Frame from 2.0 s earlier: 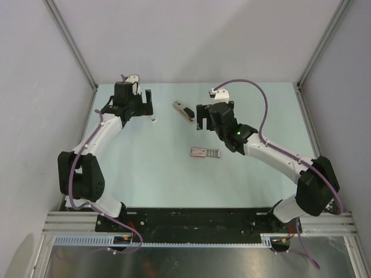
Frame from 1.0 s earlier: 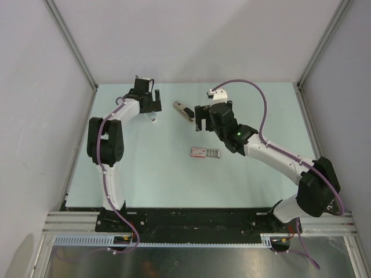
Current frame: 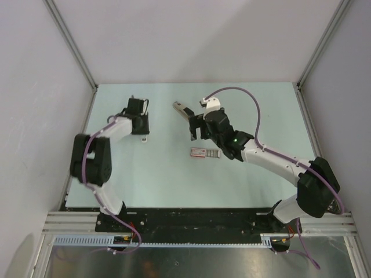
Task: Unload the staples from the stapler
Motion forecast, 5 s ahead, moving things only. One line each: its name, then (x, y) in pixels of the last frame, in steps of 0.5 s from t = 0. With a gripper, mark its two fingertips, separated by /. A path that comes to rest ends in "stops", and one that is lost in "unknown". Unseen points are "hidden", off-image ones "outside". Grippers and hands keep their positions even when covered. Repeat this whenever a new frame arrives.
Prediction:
light blue stapler: (144, 131) (145, 150) (151, 157) (151, 157) hidden hidden hidden hidden (157, 153) (149, 145) (143, 145)
robot's left gripper: (142, 133)/(147, 132) (143, 155)/(148, 155) (143, 158)/(160, 161) (98, 120)/(118, 118) (90, 130)/(107, 125) (88, 139)/(107, 135) (87, 145)/(107, 142) (99, 144)/(118, 144) (111, 149)/(129, 153) (132, 153)/(143, 161) (139, 158)/(143, 161)
robot's right gripper: (191, 129)/(210, 123) (185, 138)/(205, 131) (181, 143)/(200, 137) (155, 154)/(174, 148) (142, 158)/(162, 153) (145, 165)/(161, 162) (143, 161)/(155, 160) (148, 160)/(155, 159) (156, 155)/(162, 156) (147, 150)/(152, 151) (141, 151)/(145, 153)

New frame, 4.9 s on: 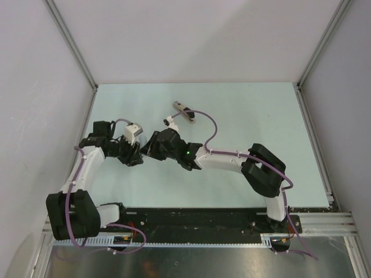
light blue stapler: (143, 145) (144, 147) (144, 147) (149, 146) (156, 154) (157, 147) (163, 128) hidden hidden (150, 148) (150, 148)
robot's left gripper: (138, 157)/(143, 161) (139, 159)/(139, 159) (136, 157)/(136, 157) (132, 152)/(132, 152) (135, 155)/(135, 155) (142, 154)/(143, 155) (152, 163)/(153, 166) (110, 123)/(126, 131) (109, 125)/(127, 132) (113, 130)/(129, 136) (114, 132)/(130, 137)
robot's right gripper: (141, 151)/(146, 153) (141, 157)/(146, 158) (145, 159)/(150, 160) (156, 158)/(160, 158) (163, 169)/(167, 166) (159, 160)/(164, 159) (162, 139)/(167, 138) (156, 147)/(161, 146) (153, 155)/(158, 153) (148, 155)/(158, 152) (166, 144)/(181, 141)

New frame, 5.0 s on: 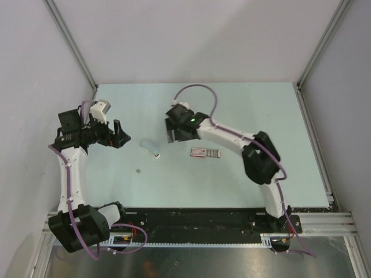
beige and black stapler: (184, 112) (184, 112) (184, 112) (184, 112) (184, 112) (184, 112) (184, 112) (184, 112) (184, 115) (182, 126) (176, 129)
red and white staple box: (205, 153) (205, 153) (205, 153) (206, 157) (206, 162) stops
robot's left gripper: (114, 132)/(130, 137) (115, 133)/(130, 138) (115, 134)/(131, 139) (115, 135)/(131, 141) (116, 135)/(132, 141) (130, 139)/(144, 146) (131, 138)/(145, 147) (133, 138)/(147, 147) (139, 137)/(153, 148) (157, 137)/(169, 145) (163, 137)/(174, 145)
robot's right gripper: (172, 140)/(187, 138) (197, 143)/(209, 142) (200, 146)/(211, 145) (202, 151)/(211, 151) (195, 142)/(213, 140) (182, 107)/(197, 102) (185, 115)/(193, 110) (185, 113)/(192, 110) (186, 115)/(190, 113) (183, 131)/(187, 130) (174, 134)/(179, 134)

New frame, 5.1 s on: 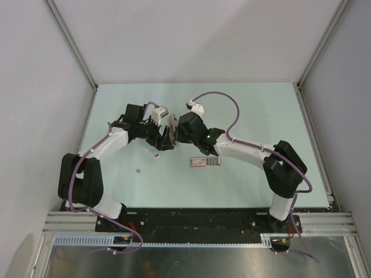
beige and black stapler: (174, 130) (173, 130) (173, 130) (175, 131) (182, 141) (190, 154) (186, 144) (183, 135) (181, 133) stops
robot's left gripper: (164, 139)/(174, 147) (167, 142)/(173, 147) (168, 145)/(171, 148) (164, 145)/(166, 147) (165, 145)/(166, 148) (164, 139)/(164, 139) (165, 133)/(174, 144) (168, 147)/(177, 157) (169, 147)/(177, 155) (171, 150)/(173, 151) (166, 148)/(166, 148)
robot's right gripper: (176, 134)/(181, 134) (171, 136)/(175, 136) (171, 136)/(176, 137) (179, 138)/(183, 139) (188, 148)/(192, 147) (195, 157)/(199, 156) (190, 149)/(194, 149) (186, 139)/(190, 139) (182, 139)/(186, 139) (182, 139)/(186, 139) (183, 145)/(187, 145)

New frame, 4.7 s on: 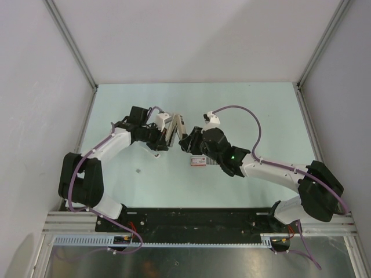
beige and black stapler: (176, 131) (179, 133) (184, 141) (186, 146) (186, 147) (196, 135) (187, 127) (199, 137) (196, 126) hidden hidden
robot's left gripper: (168, 149)/(168, 149) (164, 147)/(164, 147) (162, 141)/(163, 142) (157, 137)/(157, 138) (156, 135)/(156, 136) (176, 137)/(176, 138) (179, 146)/(184, 158) (139, 117)/(156, 128) (132, 124)/(149, 134) (127, 130)/(145, 139) (127, 130)/(145, 139)
robot's right gripper: (181, 142)/(185, 142) (185, 146)/(190, 146) (190, 160)/(194, 159) (195, 163)/(199, 162) (197, 166)/(202, 165) (193, 152)/(197, 151) (190, 133)/(194, 133) (198, 128)/(203, 127) (196, 119)/(201, 119) (186, 119)/(192, 118) (189, 133)/(194, 132)

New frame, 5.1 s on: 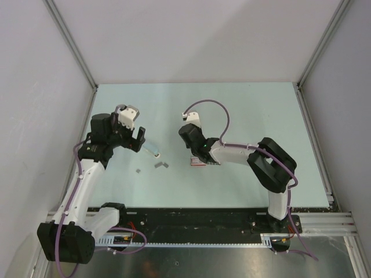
robot's left gripper: (127, 129)/(144, 139) (127, 132)/(144, 141) (125, 134)/(143, 143) (120, 132)/(138, 140) (120, 131)/(138, 139) (120, 132)/(138, 139) (119, 132)/(137, 139) (118, 131)/(136, 138) (111, 130)/(131, 137) (106, 130)/(126, 137) (103, 131)/(124, 137)
robot's right gripper: (190, 137)/(195, 136) (189, 140)/(203, 136) (167, 154)/(180, 140) (160, 170)/(166, 156) (155, 169)/(159, 158) (158, 169)/(161, 158) (159, 165)/(161, 158) (159, 165)/(159, 163) (159, 163)/(160, 162) (186, 154)/(188, 153) (207, 158)/(209, 158)

